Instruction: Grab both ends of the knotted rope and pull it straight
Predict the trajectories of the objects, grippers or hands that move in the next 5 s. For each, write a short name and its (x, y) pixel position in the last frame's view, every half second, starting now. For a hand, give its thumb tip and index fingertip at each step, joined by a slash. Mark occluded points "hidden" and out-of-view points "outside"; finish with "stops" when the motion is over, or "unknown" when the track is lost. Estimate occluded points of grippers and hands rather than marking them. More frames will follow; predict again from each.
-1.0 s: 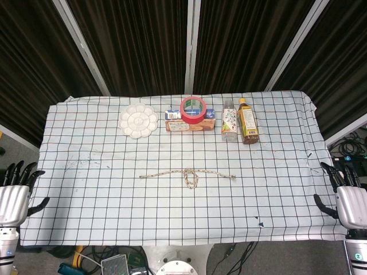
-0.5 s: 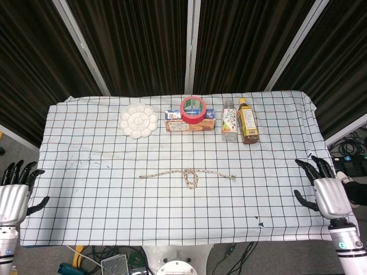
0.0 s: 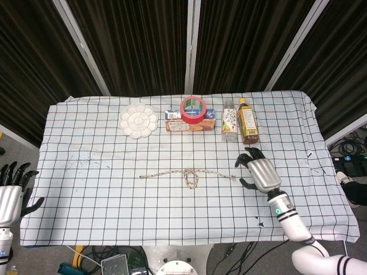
left robot hand: (44, 198)/(38, 172) (42, 197)/(37, 171) (41, 197)/(36, 171) (41, 197)/(36, 172) (41, 197)/(36, 172) (41, 198)/(36, 172) (41, 198)/(36, 172) (48, 194)/(45, 169) (66, 184)/(67, 159) (105, 175)/(110, 156) (140, 178)/(143, 164)
right robot hand: (240, 179)/(236, 166) (221, 174)/(218, 167) (217, 175)/(213, 170) (216, 174)/(213, 169) (218, 174)/(215, 170) (217, 174)/(214, 171) (216, 174)/(214, 171) (217, 173)/(215, 171) (218, 171)/(215, 170) (218, 169)/(216, 167) (221, 168)/(219, 166)

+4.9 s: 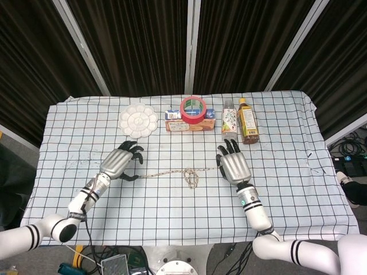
left robot hand: (138, 176)/(142, 163) (148, 182)/(151, 171) (149, 178)/(149, 170) (152, 178)/(149, 171) (152, 177)/(149, 173) (152, 177)/(149, 174) (151, 176)/(148, 173) (139, 174)/(137, 171) (118, 174)/(115, 171) (110, 178)/(107, 175) (110, 178)/(108, 175)
right robot hand: (221, 167)/(218, 166) (222, 168)/(220, 167) (221, 169)/(218, 167) (220, 169)/(218, 168) (219, 170)/(217, 168) (219, 170)/(217, 168) (220, 169)/(218, 167) (232, 166)/(230, 164) (258, 166)/(256, 163) (271, 171)/(270, 168) (266, 176)/(264, 174)

